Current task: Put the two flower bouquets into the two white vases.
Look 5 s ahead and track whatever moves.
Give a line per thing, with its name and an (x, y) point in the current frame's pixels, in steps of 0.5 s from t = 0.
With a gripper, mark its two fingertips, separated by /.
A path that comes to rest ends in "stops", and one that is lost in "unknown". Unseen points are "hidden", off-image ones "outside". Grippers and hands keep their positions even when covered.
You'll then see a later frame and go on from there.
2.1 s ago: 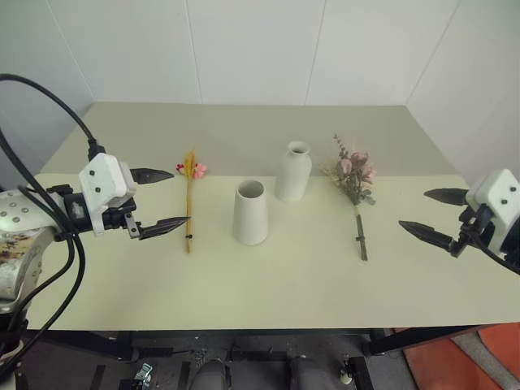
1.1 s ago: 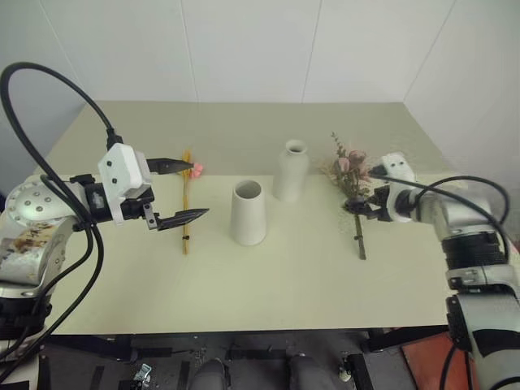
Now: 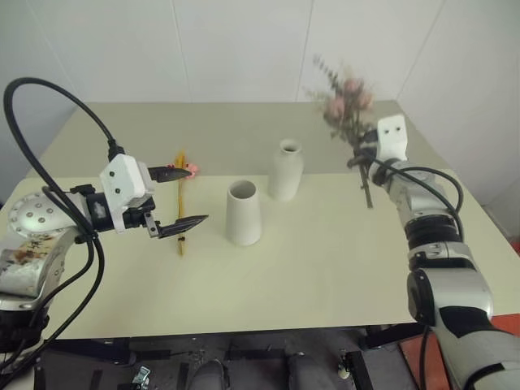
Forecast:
pink rose bouquet: (351, 126) (341, 41) (322, 44) (314, 49) (319, 48) (318, 41) (312, 49) (312, 52) (299, 57) (302, 63) (283, 96)
left gripper: (193, 173)/(209, 215) (191, 166)/(209, 209) (184, 169)/(203, 211) (180, 170)/(200, 212) (180, 169)/(201, 211) (181, 167)/(201, 210) (182, 167)/(202, 210) (181, 167)/(201, 210) (182, 166)/(202, 208) (181, 163)/(203, 206) (169, 166)/(195, 200)
right gripper: (362, 148)/(354, 154) (336, 63)/(330, 63) (314, 65)/(308, 65) (307, 72)/(301, 72) (313, 69)/(307, 69) (313, 61)/(307, 61) (306, 74)/(300, 74) (307, 80)/(301, 80) (295, 85)/(289, 85) (301, 94)/(294, 94) (313, 106)/(285, 105)

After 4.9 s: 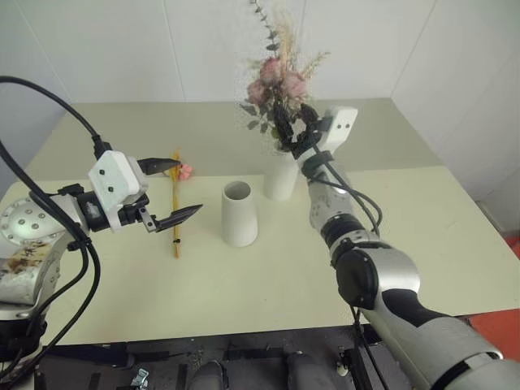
pink rose bouquet: (281, 95) (288, 97) (290, 97) (292, 97) (297, 98) stops
yellow wheat bouquet with pink flowers: (175, 199) (182, 197) (183, 196) (184, 195) (186, 197) (175, 119) (177, 71) (184, 49) (201, 58) (221, 95) (241, 132)
left gripper: (181, 163)/(203, 205) (122, 180)/(161, 181) (153, 201)/(187, 202) (168, 201)/(196, 201) (180, 200)/(188, 202) (173, 131)/(179, 132) (178, 87)/(184, 89) (187, 45)/(193, 46) (204, 60)/(210, 63) (218, 89)/(227, 99) (232, 118)/(244, 134)
right gripper: (303, 104)/(276, 102) (351, 115)/(322, 116) (338, 159)/(313, 180) (340, 163)/(314, 182) (344, 164)/(318, 180) (349, 155)/(322, 175) (349, 167)/(324, 192) (353, 175)/(330, 203) (358, 173)/(332, 202) (358, 175)/(333, 204) (359, 178)/(334, 206)

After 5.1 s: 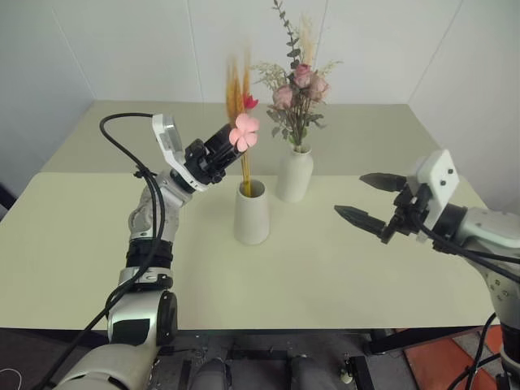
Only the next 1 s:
left gripper: (235, 124)/(247, 141) (208, 150)/(226, 176) (165, 166)/(184, 200)
right gripper: (359, 178)/(334, 206) (365, 180)/(342, 210) (379, 184)/(358, 214)

